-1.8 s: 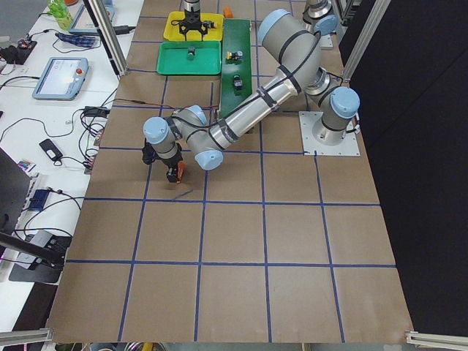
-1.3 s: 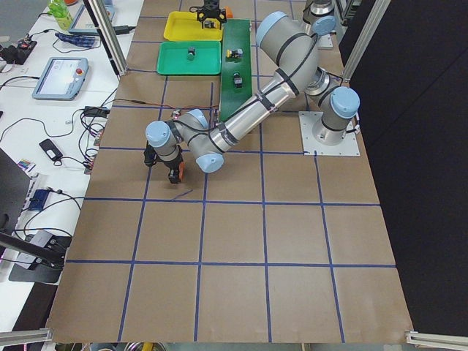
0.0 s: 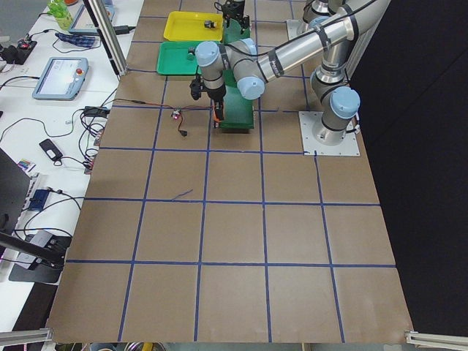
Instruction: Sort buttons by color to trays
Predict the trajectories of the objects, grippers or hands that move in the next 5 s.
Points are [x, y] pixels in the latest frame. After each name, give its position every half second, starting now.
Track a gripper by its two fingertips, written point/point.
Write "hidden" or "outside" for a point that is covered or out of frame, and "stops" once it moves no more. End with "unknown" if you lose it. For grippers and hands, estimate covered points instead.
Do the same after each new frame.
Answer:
orange cylinder: [218, 115] [226, 112] [233, 108] [237, 105] [237, 102] [237, 99] [237, 96] [237, 94] [237, 92] [237, 89] [237, 87]
yellow push button: hidden hidden hidden hidden hidden hidden hidden [215, 29] [199, 25] [198, 27] [197, 28]
robot's left gripper: [221, 120]/[221, 105] [241, 109]/[241, 95] [241, 111]/[241, 96] [238, 108]/[238, 93] [237, 97]/[237, 81] [242, 85]/[242, 69] [237, 67]/[237, 52] [223, 57]/[224, 42] [217, 57]/[220, 42] [217, 61]/[220, 46] [215, 62]/[218, 47]
robot's right gripper: [242, 34]/[229, 28] [240, 35]/[232, 27] [237, 35]/[234, 25] [236, 36]/[234, 27] [236, 41]/[236, 32] [237, 44]/[237, 36] [235, 43]/[235, 39] [218, 35]/[217, 31] [201, 29]/[201, 25] [205, 29]/[203, 22] [224, 26]/[217, 20]

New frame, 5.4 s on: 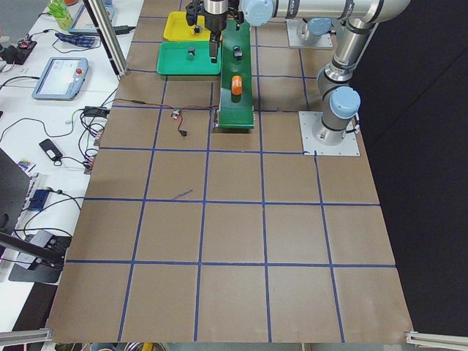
orange cylinder: [237, 85] [237, 83] [237, 81] [237, 79] [237, 76] [237, 74] [237, 72] [237, 69] [237, 67] [237, 64] [237, 62]
green push button: [238, 53] [238, 51] [237, 50] [235, 48] [234, 46] [224, 47] [213, 50] [202, 52] stops
robot's right gripper: [239, 32]/[228, 26] [243, 35]/[229, 30] [244, 39]/[229, 35] [242, 47]/[227, 43] [240, 50]/[227, 47] [231, 46]/[224, 44] [214, 47]/[207, 45] [211, 49]/[200, 46] [218, 33]/[201, 29] [244, 3]/outside outside

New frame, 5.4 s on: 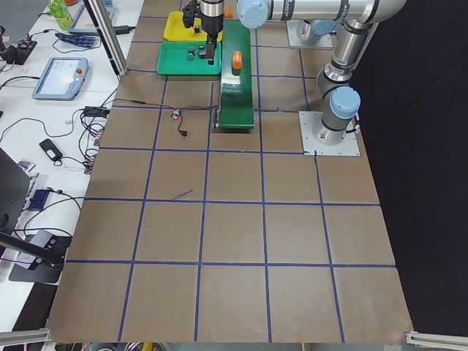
orange cylinder: [237, 60] [237, 58] [237, 55] [237, 53] [237, 51] [237, 49] [237, 47] [237, 44] [237, 42] [237, 40] [237, 38]

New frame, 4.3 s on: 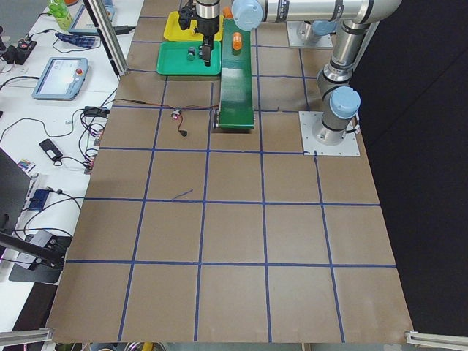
orange cylinder: [237, 41] [237, 39] [237, 36] [237, 34] [237, 33] [237, 31] [237, 30] [237, 28] [237, 26] [237, 24] [237, 22]

